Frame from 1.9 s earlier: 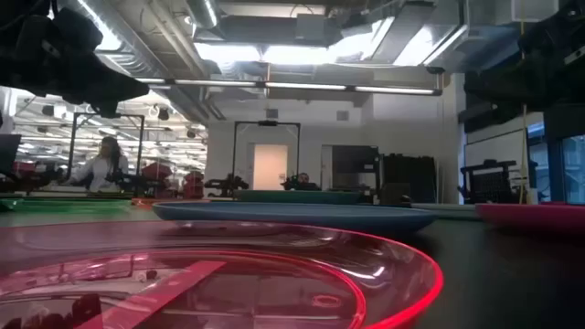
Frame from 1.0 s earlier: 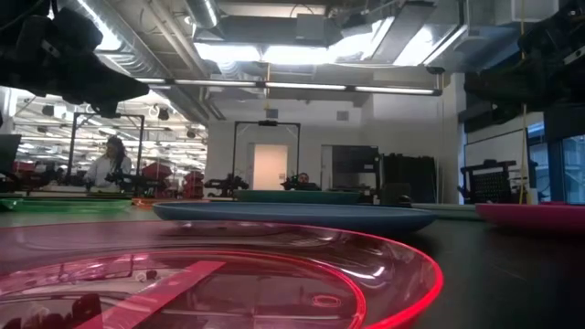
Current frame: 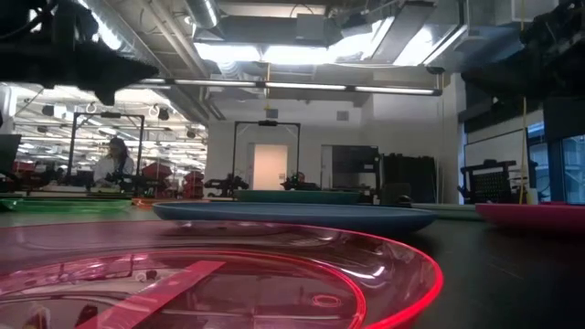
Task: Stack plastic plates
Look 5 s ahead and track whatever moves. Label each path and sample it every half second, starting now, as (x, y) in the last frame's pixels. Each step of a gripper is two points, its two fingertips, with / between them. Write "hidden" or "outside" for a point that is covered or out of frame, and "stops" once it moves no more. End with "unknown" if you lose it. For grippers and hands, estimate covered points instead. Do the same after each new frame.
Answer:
dark teal plate: (297, 196) (297, 196) (297, 196) (297, 196) (297, 196) (297, 196) (297, 196) (297, 196) (297, 183) (296, 169) (305, 142)
robot's left gripper: (158, 66)/(158, 66) (170, 30)/(170, 30) (247, 44)/(247, 44) (309, 77)/(309, 77) (305, 153)/(311, 154) (296, 186)/(301, 190) (297, 188)/(301, 191) (296, 189)/(298, 192) (286, 196)/(288, 199) (293, 167)/(293, 168) (298, 100)/(298, 100)
robot's right gripper: (463, 76)/(463, 77) (453, 60)/(453, 60) (447, 80)/(447, 80) (445, 66)/(445, 66) (445, 64)/(445, 64) (445, 72)/(445, 73) stops

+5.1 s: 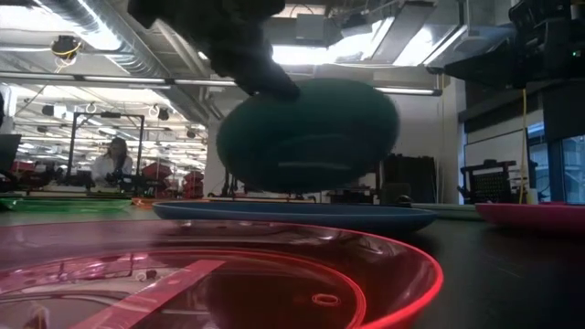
dark teal plate: (307, 136) (303, 165) (300, 196) (300, 196) (295, 196) (288, 195) stops
opaque pink plate: (539, 217) (539, 217) (539, 217) (539, 217) (539, 217) (539, 217) (539, 217) (539, 217) (534, 216) (505, 205) (451, 152)
robot's left gripper: (296, 95)/(296, 94) (285, 140)/(284, 138) (289, 100)/(281, 78) (294, 191)/(297, 190) (270, 209)/(267, 202) (312, 143)/(310, 136) (346, 121)/(348, 118) (346, 122)/(349, 118) (346, 122)/(349, 118) (346, 122)/(349, 118) (329, 116)/(330, 112)
robot's right gripper: (445, 73)/(445, 73) (445, 73)/(445, 73) (445, 77)/(445, 77) (439, 89)/(439, 89) (436, 96)/(436, 96) (434, 86)/(433, 86) (473, 141)/(472, 141) (567, 185)/(556, 187) outside/(552, 230) (564, 239)/(560, 238) (494, 141)/(493, 141)

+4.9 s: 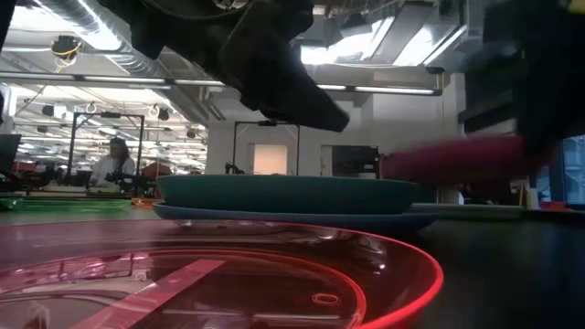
opaque pink plate: (468, 161) (384, 118) hidden hidden hidden hidden hidden hidden hidden hidden hidden
pale grey-green plate: (464, 211) (464, 211) (464, 211) (464, 211) (464, 211) (464, 211) (464, 211) (464, 211) (463, 211) (456, 210) (438, 204)
robot's left gripper: (341, 125)/(343, 120) (278, 50)/(281, 47) (274, 63)/(278, 63) (275, 62)/(279, 62) (294, 83)/(298, 82) (302, 108)/(306, 107) stops
robot's right gripper: (515, 159)/(514, 159) (438, 115)/(438, 115) (377, 137)/(376, 137) (377, 145)/(362, 145) (442, 135)/(430, 131) (448, 192)/(447, 186) (441, 206)/(444, 202) (441, 212)/(442, 210) (442, 218)/(443, 216) (437, 226)/(438, 223) (437, 224)/(437, 224)

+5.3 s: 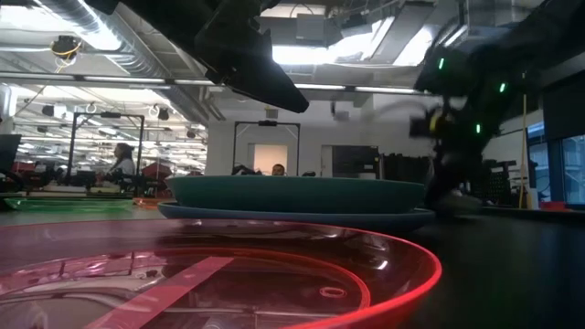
pale grey-green plate: (428, 201) (373, 153) (333, 121) hidden hidden hidden hidden hidden hidden hidden hidden
translucent green plate: (69, 205) (69, 205) (69, 205) (69, 205) (69, 205) (69, 205) (69, 205) (69, 205) (70, 205) (90, 200) (166, 172)
robot's left gripper: (303, 107)/(306, 106) (301, 92)/(305, 91) (282, 62)/(288, 62) (279, 63)/(284, 63) (280, 62)/(285, 62) (275, 80)/(282, 78) (144, 151)/(151, 153) (107, 189)/(114, 194) (94, 206)/(100, 212) (106, 209)/(106, 209) (184, 157)/(184, 157)
robot's right gripper: (419, 205)/(419, 205) (400, 145)/(400, 145) (387, 115)/(387, 115) (357, 172)/(356, 172) (398, 124)/(374, 124) (471, 112)/(451, 116) (477, 126)/(459, 129) (469, 127)/(453, 129) stops

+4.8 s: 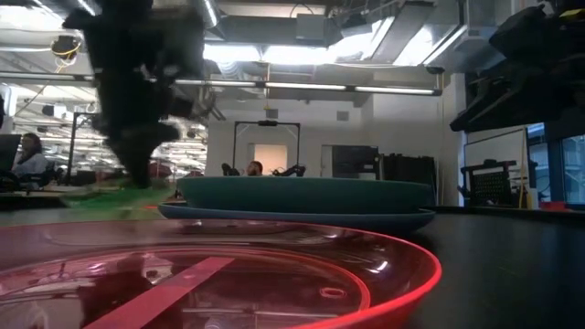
translucent green plate: (119, 194) (236, 139) (280, 136) hidden (315, 166) hidden hidden hidden hidden hidden hidden
robot's left gripper: (144, 187)/(144, 187) (248, 109)/(249, 109) (288, 80)/(288, 79) (294, 117)/(294, 117) (285, 103)/(285, 92) (228, 115)/(233, 117) (185, 173)/(189, 178) (177, 192)/(179, 197) (171, 195)/(173, 200) (172, 199)/(173, 202) (162, 206)/(163, 208)

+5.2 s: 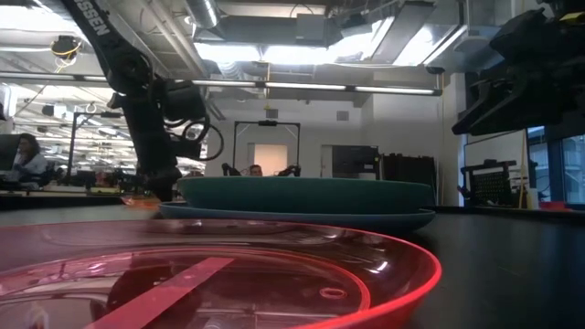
translucent orange plate: (160, 202) (222, 167) (279, 134) (310, 118) (313, 146) hidden hidden hidden hidden hidden hidden
translucent blue plate: hidden hidden hidden hidden hidden hidden hidden hidden (5, 183) (4, 216) (4, 216)
robot's left gripper: (170, 204)/(170, 204) (224, 169)/(224, 169) (277, 111)/(277, 111) (297, 73)/(297, 72) (297, 119)/(297, 116) (223, 128)/(219, 112) (18, 161)/(2, 156) outside outside outside outside

